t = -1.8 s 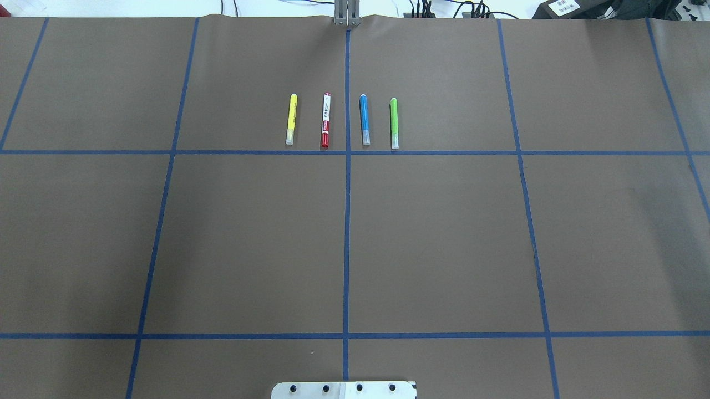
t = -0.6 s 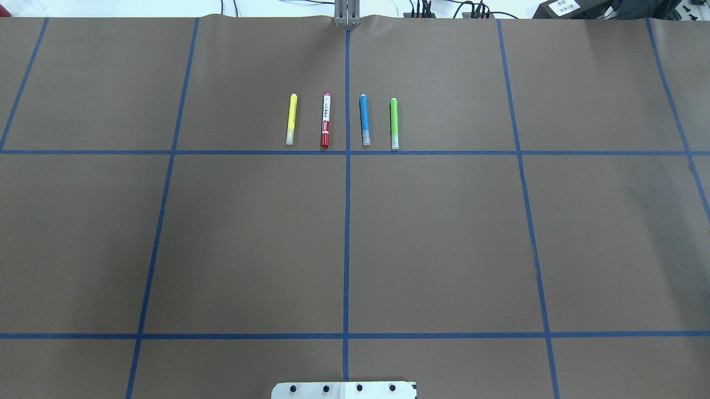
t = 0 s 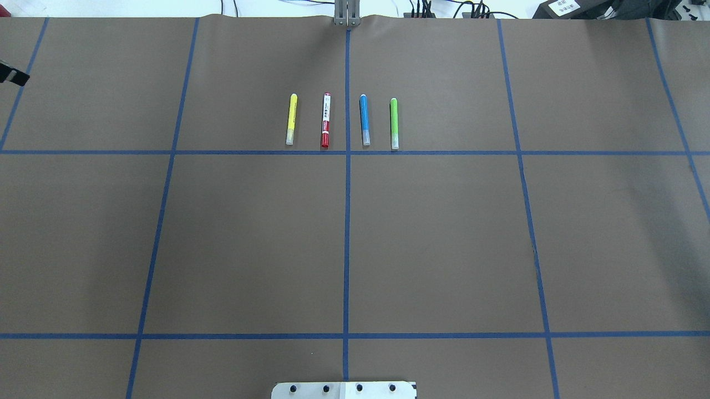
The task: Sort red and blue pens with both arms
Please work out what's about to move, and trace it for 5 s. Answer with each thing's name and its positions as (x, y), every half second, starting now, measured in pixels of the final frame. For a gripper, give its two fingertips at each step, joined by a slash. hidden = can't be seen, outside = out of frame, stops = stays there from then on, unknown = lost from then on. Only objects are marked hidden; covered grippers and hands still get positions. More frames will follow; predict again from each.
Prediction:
left gripper: (2, 80)/(25, 82) (124, 74)/(165, 85) (192, 82)/(236, 92) (253, 91)/(297, 98) (288, 110)/(329, 115) (306, 130)/(341, 133) (313, 139)/(338, 141) (314, 140)/(336, 141) (315, 141)/(333, 142) stops

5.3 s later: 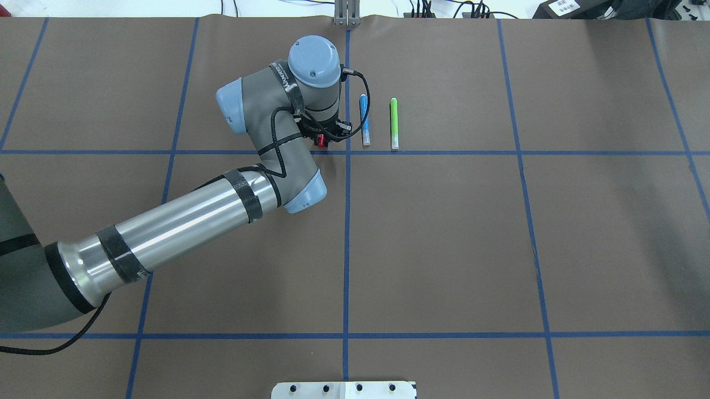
red and white marker: (323, 120) (319, 103) (316, 87) (312, 71) (215, 47) hidden hidden hidden hidden hidden hidden
left gripper: (315, 142)/(327, 142) (309, 127)/(321, 128) (303, 113)/(316, 114) (297, 98)/(310, 101) (195, 81)/(206, 84) outside outside outside outside outside outside

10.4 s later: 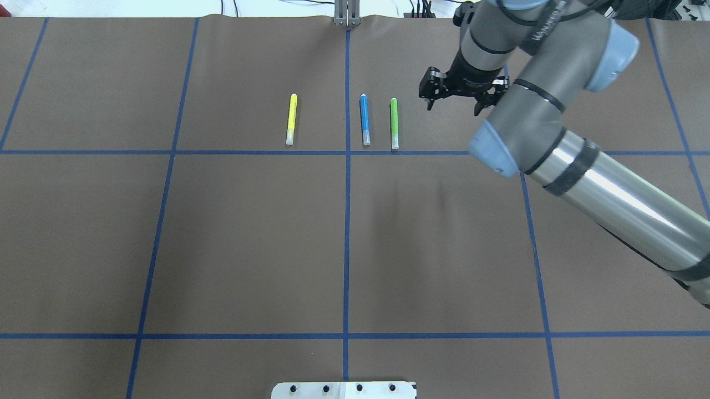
blue pen: (365, 120) (365, 120) (365, 120) (365, 120) (365, 120) (365, 120) (365, 120) (365, 120) (363, 116) (359, 109) (371, 81)
right gripper: (429, 109)/(476, 114) (399, 122)/(438, 126) (368, 136)/(401, 137) (354, 143)/(379, 143) (357, 144)/(376, 144) (358, 145)/(375, 145) (360, 145)/(374, 145) (361, 146)/(373, 146) (358, 142)/(370, 142) (353, 134)/(364, 134) (363, 108)/(375, 110)

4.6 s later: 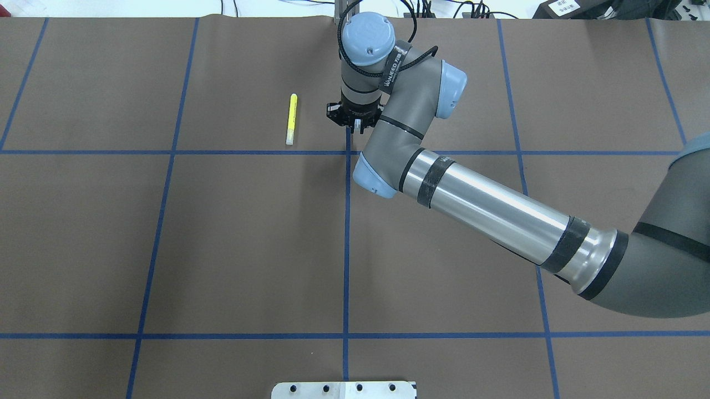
blue pen: (358, 107) (374, 75) (457, 62) (547, 52) (603, 45) hidden hidden hidden hidden hidden hidden
right gripper: (352, 132)/(363, 133) (366, 102)/(378, 104) (455, 94)/(468, 95) (554, 89)/(567, 88) (616, 85)/(629, 84) outside outside outside outside outside outside

